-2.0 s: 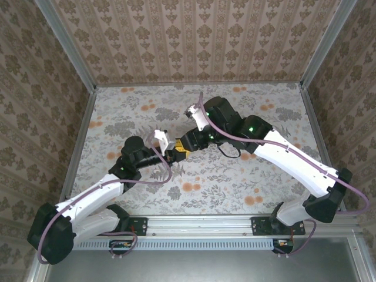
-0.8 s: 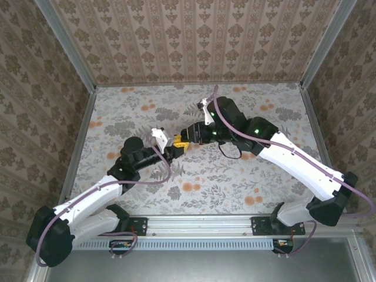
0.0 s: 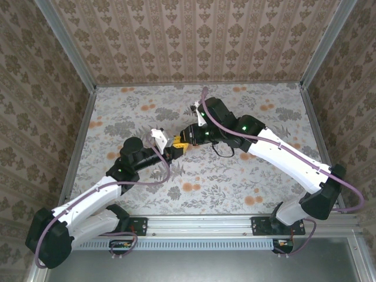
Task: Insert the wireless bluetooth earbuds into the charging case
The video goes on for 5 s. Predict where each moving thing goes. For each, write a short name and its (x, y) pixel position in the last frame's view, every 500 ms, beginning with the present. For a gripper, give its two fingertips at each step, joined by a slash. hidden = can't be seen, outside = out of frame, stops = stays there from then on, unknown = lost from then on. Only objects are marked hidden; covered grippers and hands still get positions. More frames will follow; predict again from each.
black charging case: (185, 136) (186, 137) (190, 145) hidden hidden hidden hidden (179, 131) (182, 137) stops
robot's left gripper: (185, 141)/(187, 143) (187, 143)/(188, 145) (191, 150)/(192, 153) (194, 154)/(194, 157) (193, 155)/(193, 157) (194, 151)/(194, 154) (191, 143)/(192, 146) (178, 136)/(180, 138) (181, 141)/(182, 144) (183, 144)/(184, 146) (184, 144)/(185, 146)
robot's right gripper: (187, 135)/(190, 134) (188, 136)/(189, 135) (190, 143)/(190, 143) (189, 148)/(190, 147) (184, 151)/(185, 147) (180, 146)/(183, 137) (203, 126)/(214, 118) (212, 126)/(222, 125) (212, 127)/(219, 126) (213, 129)/(219, 129) (209, 124)/(214, 124)

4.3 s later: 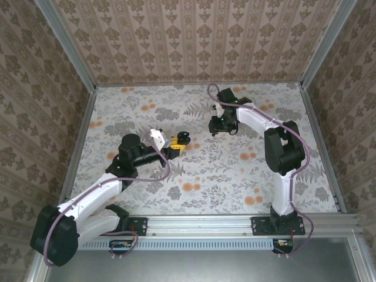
black earbud: (214, 135) (216, 136) (217, 138) (219, 142) (219, 145) (219, 147) (219, 147) (219, 148) (220, 148) hidden hidden
robot's right gripper: (212, 131)/(219, 130) (209, 122)/(216, 121) (211, 132)/(215, 131) (216, 141)/(220, 140) (214, 157)/(220, 158) (215, 140)/(222, 140) (215, 145)/(221, 144) (216, 148)/(221, 147) (218, 147)/(221, 147) (216, 138)/(217, 138) (210, 130)/(210, 129)

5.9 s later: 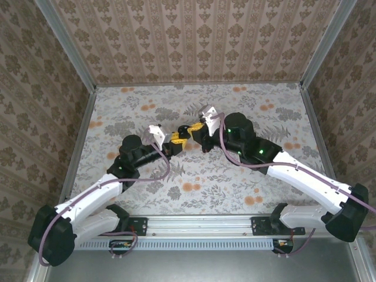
robot's right gripper: (190, 129)/(191, 129) (188, 131)/(188, 130) (188, 129)/(188, 128) (188, 128)/(188, 128) (187, 125)/(188, 125) (188, 128)/(189, 128) (188, 129)/(188, 128) (187, 130)/(188, 129) (186, 134)/(189, 130) (184, 129)/(193, 121) (186, 127)/(196, 121)

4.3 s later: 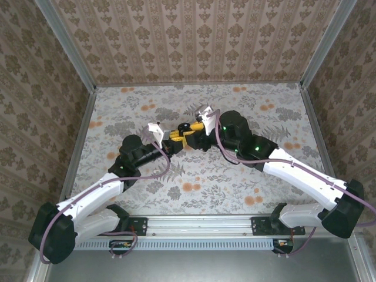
black charging case: (184, 129) (184, 129) (183, 129) (184, 130) (184, 130) (184, 130) (184, 130) (185, 131) (191, 135) (194, 137) (193, 132)
robot's left gripper: (185, 135)/(186, 137) (184, 135)/(186, 137) (184, 135)/(186, 137) (185, 136)/(187, 138) (185, 136)/(187, 138) (185, 136)/(187, 138) (185, 136)/(187, 138) (185, 136)/(187, 138) (192, 139)/(192, 142) (193, 140)/(194, 142) (191, 135)/(192, 136)
robot's right gripper: (184, 134)/(191, 127) (187, 123)/(196, 116) (186, 130)/(196, 125) (186, 128)/(195, 125) (187, 129)/(196, 126) (188, 130)/(197, 127) (190, 129)/(198, 126) (193, 127)/(201, 125) (188, 124)/(194, 124) (188, 128)/(192, 128) (195, 132)/(201, 131)

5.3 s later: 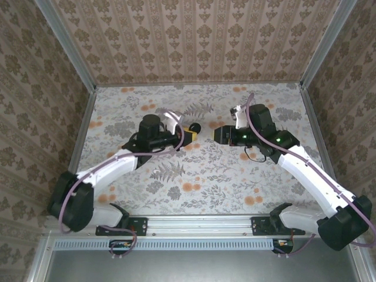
black charging case: (195, 128) (203, 136) (206, 139) (206, 140) (206, 141) (206, 141) (206, 141) (206, 141) (206, 141) (206, 141) hidden
white charging case: hidden (143, 152) (143, 152) (143, 152) (143, 152) (144, 152) (144, 153) hidden (197, 132) (205, 132) (208, 132)
robot's left gripper: (193, 133)/(195, 134) (203, 142)/(205, 143) (203, 142)/(208, 142) (172, 122)/(180, 121) (139, 146)/(149, 140) (139, 154)/(149, 147) (141, 155)/(149, 150) (147, 147)/(154, 144) (183, 132)/(189, 136) (204, 131)/(208, 138) (209, 132)/(213, 139)
robot's right gripper: (213, 135)/(221, 135) (226, 143)/(235, 145) (230, 147)/(239, 149) (229, 139)/(238, 141) (202, 135)/(211, 136) (203, 137)/(212, 137) (204, 137)/(213, 138) (211, 131)/(220, 133) (218, 122)/(225, 125) (211, 129)/(217, 131) (210, 133)/(218, 135)

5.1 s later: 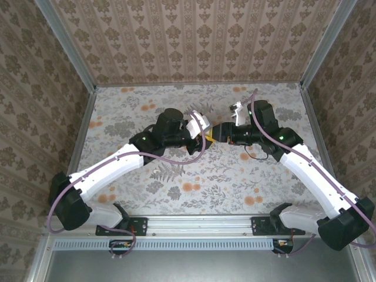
white charging case: (209, 132) (209, 132) (207, 131) (204, 130) (204, 129) (204, 129) (197, 130) (173, 129) (149, 129) (129, 139) (124, 143)
robot's left gripper: (209, 132)/(213, 140) (209, 132)/(213, 140) (191, 118)/(200, 133) (196, 123)/(198, 134) (204, 130)/(204, 133) (203, 130)/(203, 133) (201, 132)/(202, 135) (187, 130)/(188, 132) (152, 130)/(154, 131) (128, 142)/(131, 143) (123, 149)/(126, 149)
robot's right gripper: (210, 134)/(217, 135) (211, 135)/(213, 135) (213, 129)/(215, 129) (207, 131)/(208, 130) (207, 130)/(208, 129) (207, 129)/(209, 127) (210, 125)/(213, 124) (216, 125)/(220, 125) (192, 145)/(198, 143) (161, 161)/(166, 157) (149, 172)/(154, 167)

